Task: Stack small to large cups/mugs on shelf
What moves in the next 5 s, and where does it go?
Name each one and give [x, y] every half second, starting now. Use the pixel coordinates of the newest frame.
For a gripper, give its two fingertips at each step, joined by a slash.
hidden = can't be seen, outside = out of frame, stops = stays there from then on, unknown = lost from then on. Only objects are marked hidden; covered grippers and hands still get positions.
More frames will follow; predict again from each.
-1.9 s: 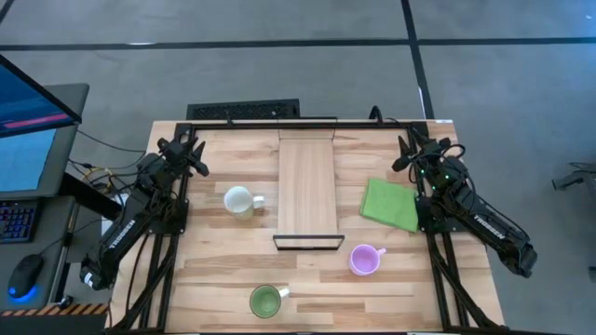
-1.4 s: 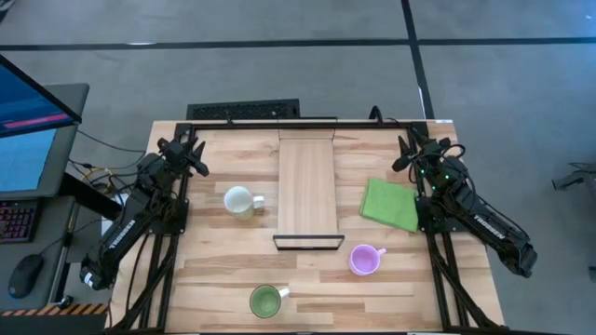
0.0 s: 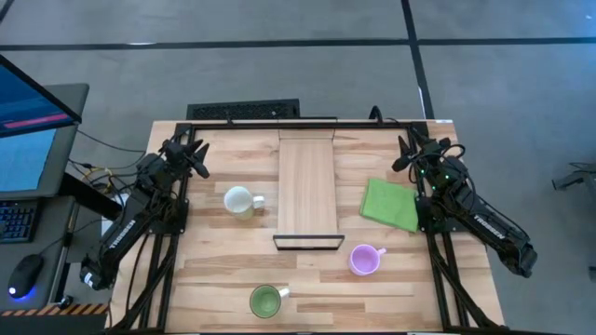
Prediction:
robot's left gripper: [204, 140]/[209, 143] [208, 143]/[218, 153] [210, 144]/[219, 159] [206, 147]/[213, 165] [220, 160]/[226, 179] [228, 175]/[235, 197] [225, 175]/[233, 196] [224, 182]/[232, 203] [218, 176]/[228, 197] [216, 179]/[228, 198] [221, 180]/[234, 198]

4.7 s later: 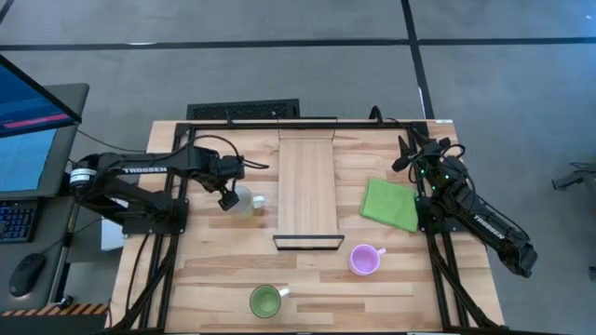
robot's left gripper: [218, 179]/[231, 197] [223, 179]/[236, 196] [226, 176]/[237, 195] [230, 174]/[240, 193] [233, 172]/[243, 191] [229, 174]/[239, 193] [230, 178]/[238, 192] [231, 181]/[237, 192] [232, 183]/[236, 189] stops

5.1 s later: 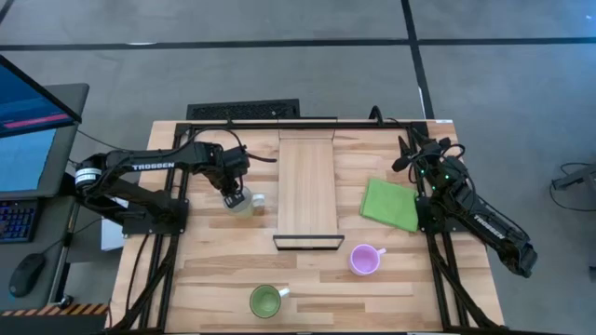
white mug: [241, 201] [243, 201] [245, 201] [251, 195] [264, 178] [281, 163] [298, 162] stops
robot's left gripper: [235, 188]/[235, 189] [235, 190]/[236, 192] [237, 190]/[237, 190] [244, 185]/[244, 185] [246, 157]/[246, 157] [277, 147]/[277, 147] [293, 149]/[293, 149] [296, 146]/[296, 147] [298, 147]/[298, 147] [295, 147]/[295, 147] [294, 143]/[294, 144]

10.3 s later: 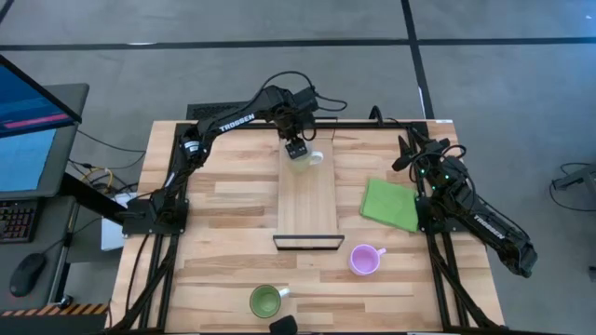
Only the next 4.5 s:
robot's left gripper: [293, 137]/[297, 148] [292, 132]/[298, 146] [285, 119]/[291, 135] [269, 114]/[274, 133] [266, 136]/[267, 158] [263, 160]/[263, 183] [250, 167]/[249, 190] [237, 181]/[236, 202] [241, 196]/[239, 215] [244, 196]/[241, 216]

